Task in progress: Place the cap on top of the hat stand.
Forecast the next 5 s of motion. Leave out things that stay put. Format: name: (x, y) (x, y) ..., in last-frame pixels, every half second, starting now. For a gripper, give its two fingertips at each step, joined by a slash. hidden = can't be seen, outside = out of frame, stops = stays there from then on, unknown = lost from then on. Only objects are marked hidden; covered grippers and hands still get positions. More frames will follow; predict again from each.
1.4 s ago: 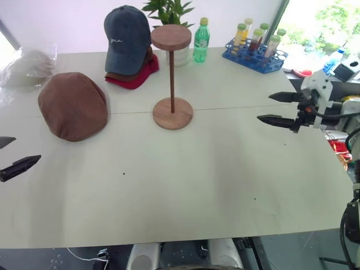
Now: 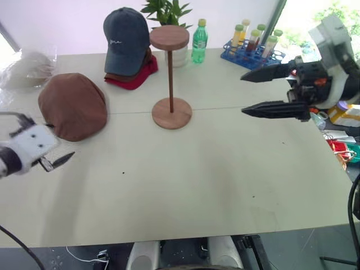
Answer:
brown flat cap: (75, 106) (75, 106) (75, 106) (73, 104) (70, 100) (81, 39) (126, 9) (166, 30) (174, 45) (174, 55) (171, 60)
left gripper: (54, 126)/(75, 152) (70, 123)/(90, 150) (80, 115)/(89, 139) (80, 109)/(84, 126) (81, 107)/(81, 114) (72, 52)/(75, 57) (103, 17)/(106, 25) (154, 51)/(154, 59) (156, 64)/(159, 79) (145, 67)/(152, 91) (112, 75)/(124, 103)
right gripper: (240, 79)/(241, 111) (224, 90)/(228, 125) (218, 87)/(221, 122) (218, 85)/(219, 119) (220, 83)/(219, 117) (241, 71)/(238, 102) (261, 52)/(253, 80) (264, 42)/(254, 68) (260, 43)/(250, 70) (256, 47)/(246, 74) (243, 57)/(235, 87)

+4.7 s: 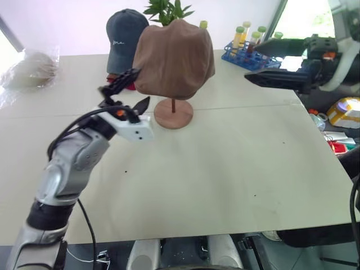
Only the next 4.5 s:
brown flat cap: (174, 60) (169, 60) (165, 59) (163, 59) (164, 60) (164, 59) (160, 57) (161, 57) (162, 59) (163, 60)
left gripper: (141, 69)/(150, 96) (96, 80)/(107, 107) (71, 86)/(76, 111) (90, 66)/(90, 90) (97, 63)/(96, 85) (98, 67)/(97, 89) (98, 67)/(97, 89) (93, 70)/(93, 93) (85, 76)/(87, 99) (73, 78)/(75, 102)
right gripper: (254, 48)/(244, 76) (234, 64)/(226, 96) (208, 73)/(200, 110) (175, 66)/(166, 102) (162, 73)/(159, 97) (162, 77)/(165, 86) (170, 71)/(171, 81) (190, 65)/(189, 78) (222, 59)/(218, 77) (259, 47)/(256, 66)

